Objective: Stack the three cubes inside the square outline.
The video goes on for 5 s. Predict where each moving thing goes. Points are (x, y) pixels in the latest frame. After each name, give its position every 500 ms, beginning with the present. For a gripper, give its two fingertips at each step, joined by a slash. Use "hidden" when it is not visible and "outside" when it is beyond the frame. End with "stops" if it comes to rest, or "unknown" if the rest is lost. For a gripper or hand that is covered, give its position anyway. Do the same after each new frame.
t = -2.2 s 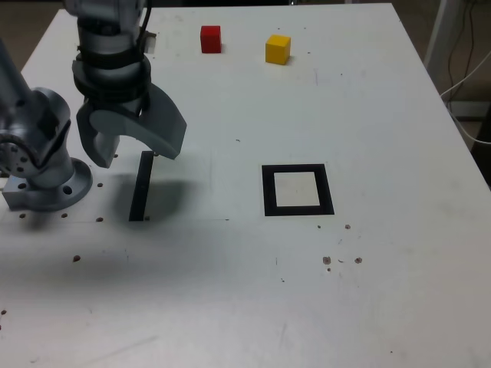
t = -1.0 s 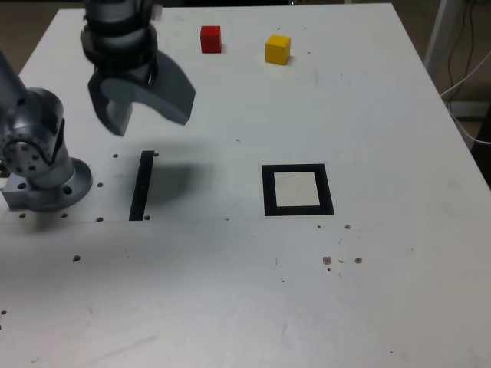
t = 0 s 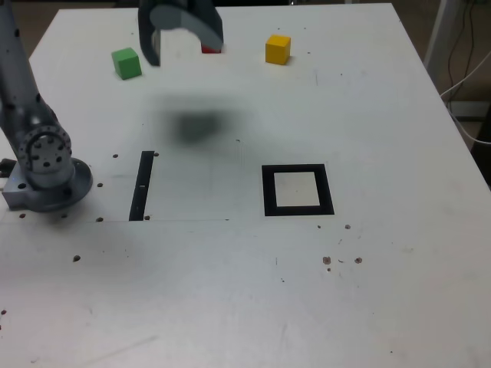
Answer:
red cube: (211, 39) (211, 39) (211, 39) (211, 39) (211, 39) (211, 39) (211, 39) (213, 39) (216, 35) (224, 24) (233, 50)
gripper: (220, 60)/(161, 55) (217, 19)/(163, 21) (229, 17)/(181, 16) (234, 15)/(187, 12) (235, 34)/(194, 29) (235, 45)/(202, 41) (230, 45)/(205, 42) (230, 48)/(209, 46) (231, 44)/(211, 43) (243, 27)/(221, 26) (249, 63)/(226, 59)

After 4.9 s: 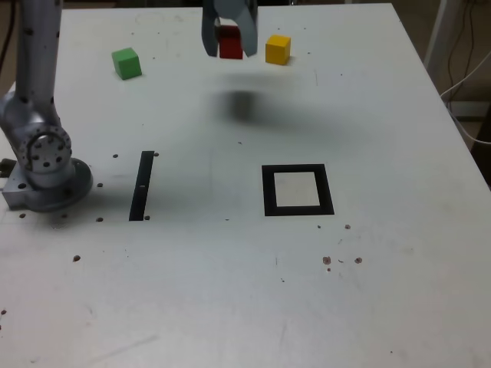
red cube: (231, 42) (242, 79) (256, 110) (271, 138) (286, 166) (289, 179) stops
gripper: (247, 55)/(224, 52) (262, 94)/(237, 88) (269, 131)/(243, 123) (292, 165)/(265, 156) (304, 186)/(277, 177) (318, 206)/(278, 193) (341, 209)/(277, 189) (336, 179)/(268, 161) (325, 135)/(258, 120) (318, 82)/(254, 70) (321, 46)/(264, 33)

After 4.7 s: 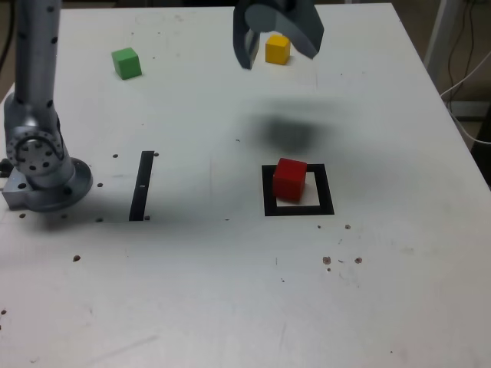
yellow cube: (278, 49) (278, 49) (278, 49) (278, 49) (277, 49) (277, 50) (283, 45) (291, 38) (287, 50) (277, 99) (276, 137)
gripper: (318, 70)/(257, 57) (316, 35)/(260, 23) (304, 36)/(253, 22) (298, 52)/(253, 39) (301, 59)/(263, 48) (287, 57)/(268, 52) (288, 56)/(274, 53) (305, 37)/(289, 34) (304, 58)/(286, 54) (285, 109)/(266, 105) (288, 151)/(267, 146)

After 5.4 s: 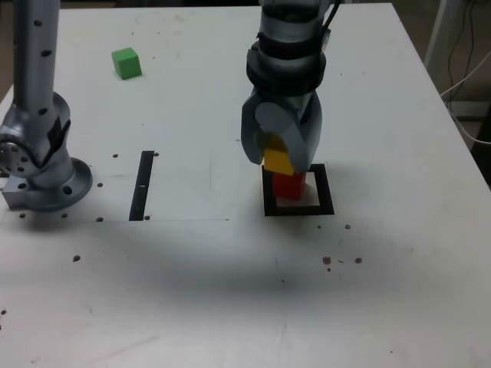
yellow cube: (281, 153) (289, 152) (292, 158) stops
gripper: (293, 165)/(272, 158) (311, 165)/(280, 155) (335, 175)/(274, 156) (331, 155)/(262, 135) (305, 121)/(236, 102) (259, 79)/(194, 66) (213, 66)/(153, 59) (170, 50)/(118, 51) (137, 57)/(91, 58) (140, 71)/(102, 71) (133, 72)/(113, 73)

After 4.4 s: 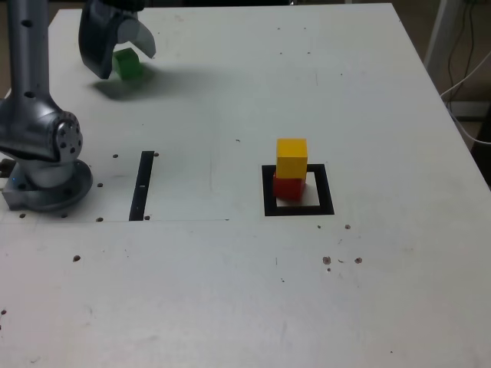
green cube: (127, 64) (128, 64) (129, 64) (131, 60) (135, 50) (188, 51) (217, 60) (246, 77) (261, 94) (276, 111) (283, 126)
gripper: (140, 70)/(100, 70) (136, 74)/(111, 76) (137, 78)/(121, 80) (134, 74)/(124, 75) (139, 62)/(132, 62) (188, 65)/(180, 65) (216, 75)/(207, 73) (243, 93)/(233, 91) (271, 117)/(261, 114) (272, 129)/(260, 126) (280, 145)/(268, 141)

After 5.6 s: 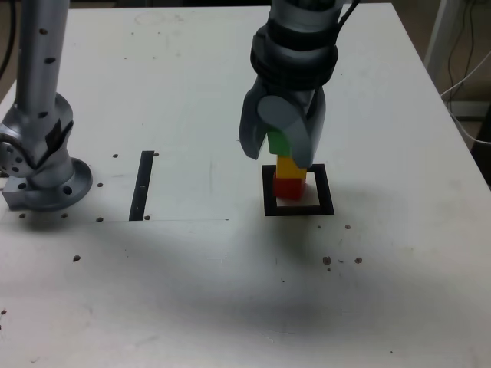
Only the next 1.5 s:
gripper: (320, 168)/(266, 149) (334, 172)/(262, 146) (344, 150)/(267, 130) (292, 104)/(216, 87)

